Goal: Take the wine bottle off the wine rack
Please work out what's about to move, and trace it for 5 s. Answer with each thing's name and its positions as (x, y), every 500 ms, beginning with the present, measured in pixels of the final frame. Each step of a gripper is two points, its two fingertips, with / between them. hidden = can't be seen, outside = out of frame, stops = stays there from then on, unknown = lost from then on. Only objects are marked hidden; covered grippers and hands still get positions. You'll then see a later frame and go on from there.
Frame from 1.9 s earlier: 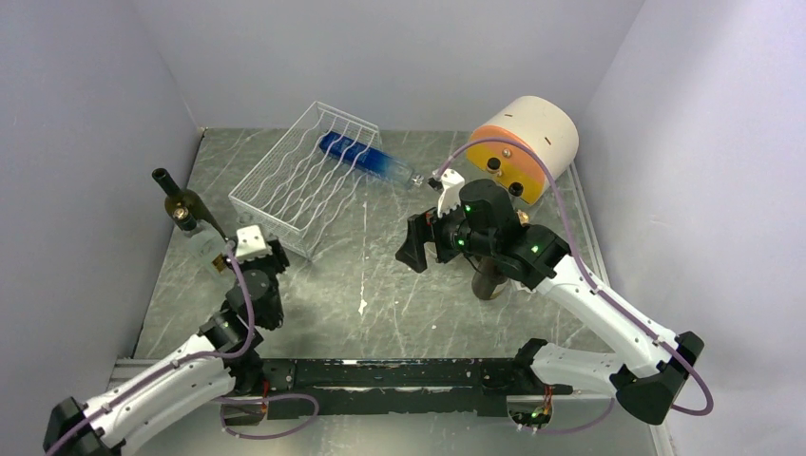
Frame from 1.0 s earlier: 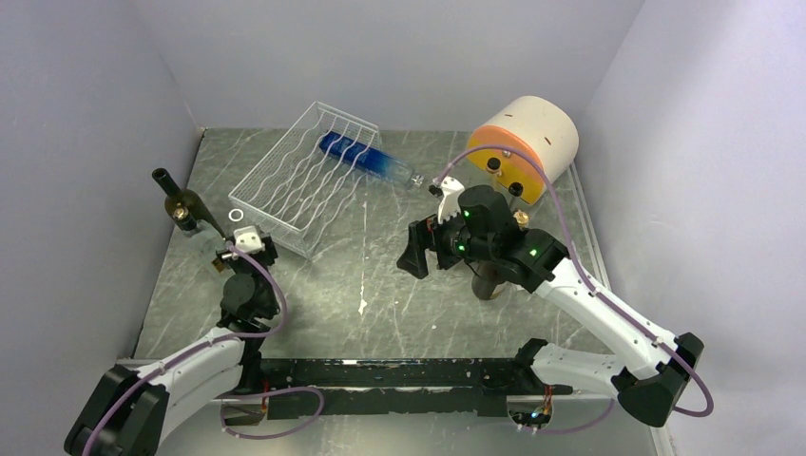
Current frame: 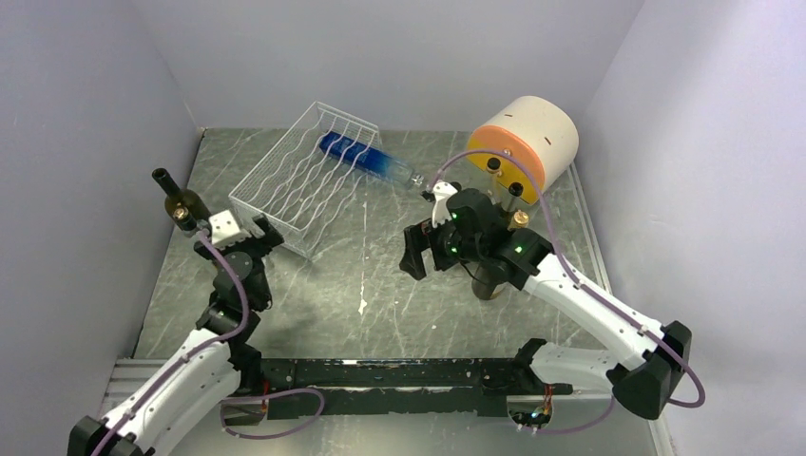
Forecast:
blue glass bottle: (369, 159) (369, 159) (369, 159) (369, 159) (369, 159) (369, 159) (369, 159) (367, 158) (361, 163) (364, 189) (371, 210)
white wire wine rack: (306, 179) (306, 179) (306, 179) (306, 179) (306, 179) (306, 179) (306, 179) (306, 179) (303, 179) (290, 179) (288, 179)
robot's left gripper: (223, 229)/(261, 213) (216, 220)/(255, 202) (218, 167)/(266, 169) (243, 138)/(291, 147) (232, 144)/(279, 153) (239, 147)/(285, 156) (246, 146)/(290, 157) (249, 146)/(293, 158) (252, 146)/(295, 158) stops
robot's right gripper: (401, 264)/(432, 248) (393, 254)/(425, 236) (372, 232)/(405, 212) (369, 206)/(398, 185) (380, 192)/(405, 172) (385, 183)/(409, 164) (386, 182)/(408, 161) (385, 182)/(407, 161) (376, 188)/(393, 173) (371, 221)/(391, 209) (382, 242)/(402, 231)

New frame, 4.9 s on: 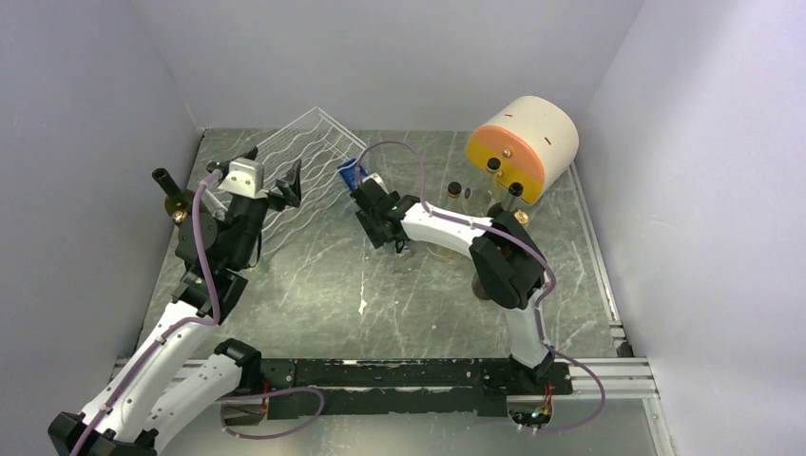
blue glass bottle: (371, 204) (371, 236) (372, 245) (376, 255) (381, 271) (382, 278) (384, 283) (388, 285) (387, 284) (383, 281) (370, 279)
robot's left gripper: (258, 147)/(299, 158) (261, 147)/(301, 159) (268, 148)/(307, 160) (276, 148)/(316, 164) (331, 168)/(362, 196) (334, 236)/(360, 257) (340, 253)/(364, 275) (362, 256)/(379, 291) (395, 290)/(393, 334) (397, 279)/(401, 317) (386, 270)/(397, 295)
robot's right gripper: (381, 239)/(401, 228) (385, 271)/(407, 257) (379, 280)/(408, 263) (388, 290)/(409, 280) (390, 303)/(411, 294) (394, 309)/(414, 299) (399, 315)/(418, 303) (402, 316)/(422, 304) (403, 314)/(423, 303) (401, 316)/(420, 305) (391, 291)/(418, 276)

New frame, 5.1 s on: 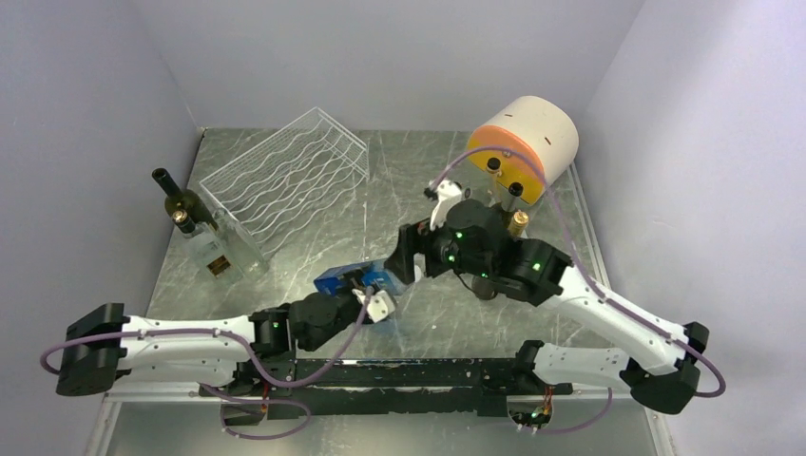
blue glass bottle: (365, 278) (318, 270) (283, 263) (302, 255) (318, 233) (316, 236) (309, 242) (291, 242) (276, 247) (265, 252) (263, 254)
robot's left gripper: (375, 265)/(389, 289) (302, 253)/(330, 255) (268, 255)/(296, 249) (281, 250)/(310, 246) (296, 232)/(326, 231) (326, 233)/(355, 239) (316, 215)/(342, 223) (273, 222)/(301, 229) (254, 227)/(282, 229) (243, 239)/(271, 234) (228, 234)/(269, 220)
robot's right gripper: (386, 263)/(419, 248) (401, 238)/(436, 224) (393, 249)/(428, 234) (395, 253)/(430, 238) (386, 259)/(419, 242) (365, 281)/(390, 255) (354, 270)/(378, 243) (358, 277)/(381, 250) (352, 279)/(374, 251) (353, 277)/(374, 249) (355, 270)/(379, 243)

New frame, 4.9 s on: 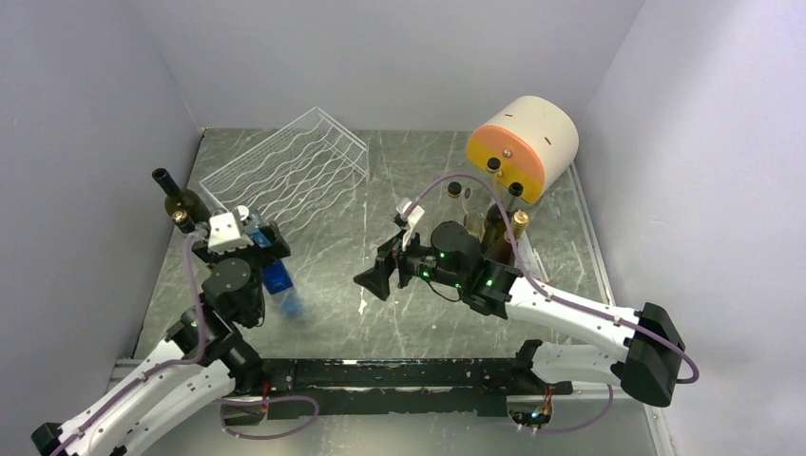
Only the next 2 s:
robot's left gripper: (230, 233)/(272, 221) (221, 218)/(263, 208) (257, 144)/(308, 152) (216, 104)/(264, 105) (197, 113)/(246, 114)
robot's right gripper: (355, 277)/(377, 249) (352, 223)/(385, 200) (406, 144)/(448, 135) (487, 137)/(533, 140) (516, 140)/(565, 144)

